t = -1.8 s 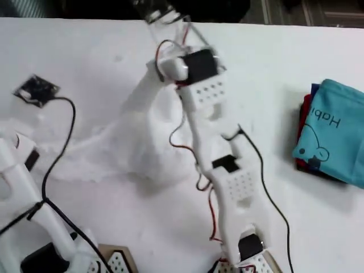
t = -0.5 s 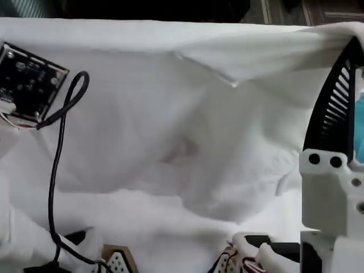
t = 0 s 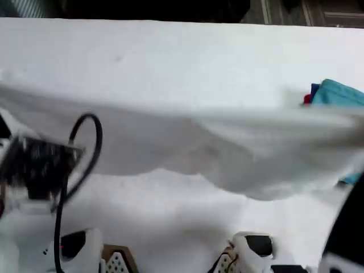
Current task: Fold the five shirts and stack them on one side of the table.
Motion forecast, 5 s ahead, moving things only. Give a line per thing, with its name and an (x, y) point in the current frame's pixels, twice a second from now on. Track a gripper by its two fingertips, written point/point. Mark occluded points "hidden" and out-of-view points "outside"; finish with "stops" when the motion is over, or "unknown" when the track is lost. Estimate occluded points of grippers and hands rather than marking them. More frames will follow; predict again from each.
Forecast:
white printed shirt: (188, 144) (173, 177) (165, 159) (158, 142) (158, 141) (158, 139) (159, 140) (160, 143) stops
left gripper: (0, 111)/(0, 117) (6, 115)/(1, 119) (44, 99)/(38, 102) (63, 76)/(57, 80) (72, 86)/(67, 89) (82, 95)/(77, 99) (87, 112)/(82, 114) (82, 125)/(77, 127) (81, 133)/(72, 134) (61, 117)/(44, 126) (75, 121)/(60, 130)
right gripper: (362, 172)/(363, 176) (340, 108)/(347, 110) (226, 66)/(232, 63) (209, 47)/(215, 46) (212, 62)/(218, 60) (215, 77)/(221, 75) (215, 121)/(221, 119) (216, 167)/(222, 165) (209, 178)/(223, 173) (207, 143)/(225, 135) (197, 115)/(217, 109)

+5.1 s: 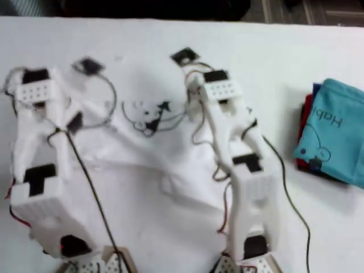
white printed shirt: (160, 144) (160, 143) (160, 143) (160, 142) (160, 142) (160, 142) (160, 142) (160, 142) (160, 142) (160, 141) (158, 137)
left gripper: (80, 123)/(65, 132) (69, 143)/(61, 147) (78, 132)/(69, 139) (86, 140)/(78, 146) (80, 129)/(68, 136) (94, 118)/(73, 125) (126, 136)/(108, 134) (169, 174)/(162, 156) (202, 204)/(204, 177) (208, 195)/(208, 185) (207, 168)/(206, 163)
right gripper: (195, 111)/(214, 105) (202, 104)/(221, 100) (193, 100)/(212, 95) (197, 107)/(214, 103) (211, 102)/(229, 98) (240, 95)/(263, 90) (266, 106)/(288, 101) (289, 127)/(306, 123) (307, 143)/(320, 140) stops

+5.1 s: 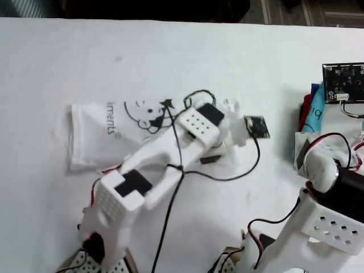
left gripper: (207, 163)/(205, 158) (203, 147)/(200, 142) (198, 146)/(191, 138) (194, 149)/(182, 136) (181, 145)/(168, 132) (177, 138)/(163, 126) (168, 145)/(153, 134) (143, 146)/(124, 139) (114, 143)/(90, 141) (91, 143)/(63, 144) (88, 146)/(64, 147)

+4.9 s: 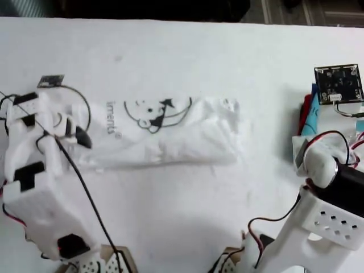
white printed shirt: (155, 134) (146, 134) (155, 132) (164, 129) (174, 129) (183, 130) (187, 132) (188, 133) (189, 135) stops
left gripper: (91, 147)/(63, 148) (77, 141)/(71, 142) (118, 130)/(112, 129) (160, 119)/(153, 116) (188, 117)/(182, 114) (206, 123)/(200, 119) (208, 129)/(195, 118) (195, 123)/(180, 113) (205, 139)/(191, 129) (218, 162)/(204, 150) (214, 160)/(201, 149)

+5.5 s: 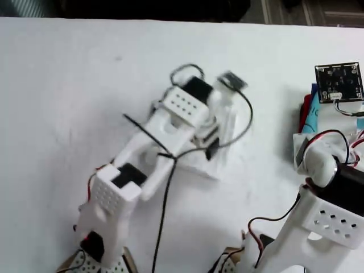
white printed shirt: (190, 137) (190, 137) (190, 137) (190, 137) (190, 137) (192, 132) (193, 128) stops
right gripper: (303, 146)/(317, 142) (267, 138)/(290, 134) (232, 129)/(262, 125) (212, 118)/(246, 115) (221, 118)/(245, 115) (221, 104)/(229, 104) (222, 87)/(235, 87) (222, 111)/(246, 106) (217, 154)/(250, 141) (202, 144)/(239, 129) (189, 147)/(225, 130)

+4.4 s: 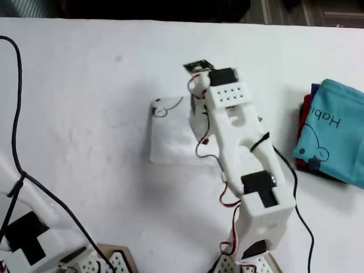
white printed shirt: (194, 130) (194, 130) (197, 129) (198, 130) (198, 129) (199, 128) (213, 124) (214, 123) (214, 123) (214, 124) (214, 129)
right gripper: (205, 143)/(242, 129) (191, 147)/(228, 130) (193, 141)/(224, 128) (196, 143)/(231, 125) (204, 137)/(254, 118) (205, 135)/(235, 122) (227, 128)/(248, 120) (236, 118)/(257, 117) (231, 107)/(261, 106) (209, 138)/(242, 126) (213, 168)/(245, 154)

